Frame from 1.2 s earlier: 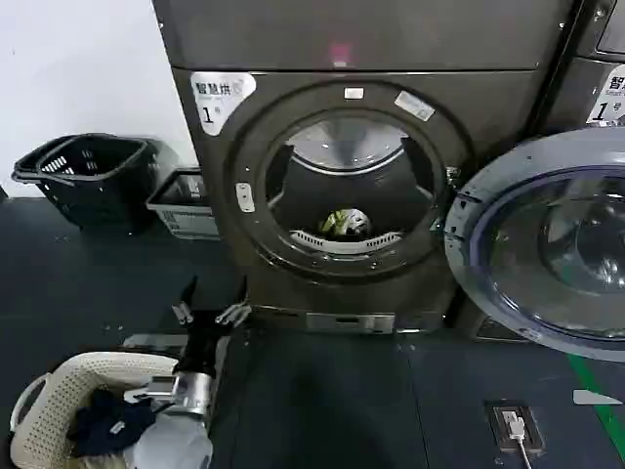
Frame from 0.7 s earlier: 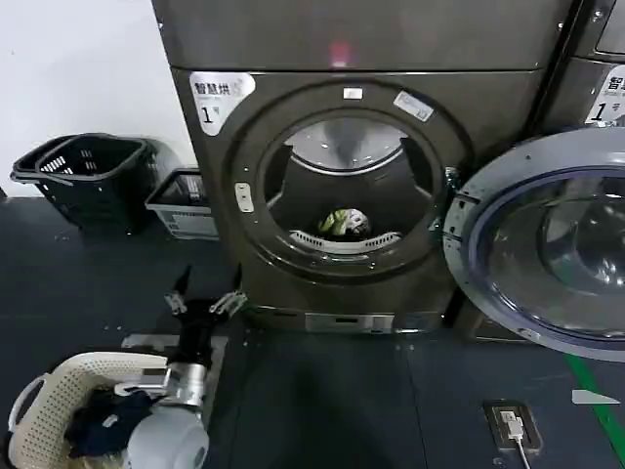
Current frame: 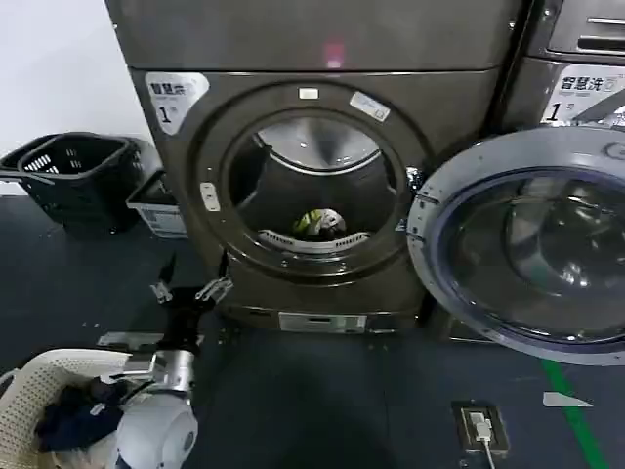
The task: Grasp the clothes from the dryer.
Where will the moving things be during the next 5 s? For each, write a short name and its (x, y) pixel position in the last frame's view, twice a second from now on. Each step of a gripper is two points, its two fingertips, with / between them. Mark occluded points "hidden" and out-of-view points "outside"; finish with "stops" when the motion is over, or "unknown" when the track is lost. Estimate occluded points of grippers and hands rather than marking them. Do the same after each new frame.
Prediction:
yellow and white patterned garment: (319, 225) (300, 224) (280, 223) (284, 224) (282, 232) (281, 246) (278, 260) stops
robot's left gripper: (178, 267)/(218, 264) (179, 268)/(219, 265) (178, 266)/(219, 263) (184, 261)/(224, 260) (192, 259)/(232, 259) (194, 258)/(233, 259) (193, 254)/(233, 256) (210, 239)/(246, 241) (232, 200)/(264, 202) (291, 196)/(313, 214) (305, 243)/(309, 268)

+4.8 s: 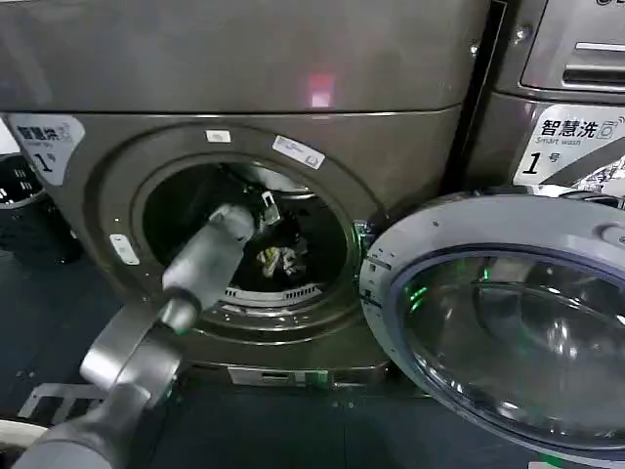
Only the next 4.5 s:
yellow and white patterned garment: (279, 263) (279, 263) (279, 265) (277, 267) (279, 263) (286, 242) (293, 221) (289, 207) (275, 203) (272, 203)
robot's left gripper: (315, 222)/(325, 246) (290, 259)/(291, 284) (286, 269)/(287, 293) (290, 292)/(290, 292) (294, 288)/(294, 288) (299, 269)/(299, 269) (316, 221)/(316, 221) (282, 179)/(282, 179) (264, 185)/(264, 185) (261, 186)/(261, 186)

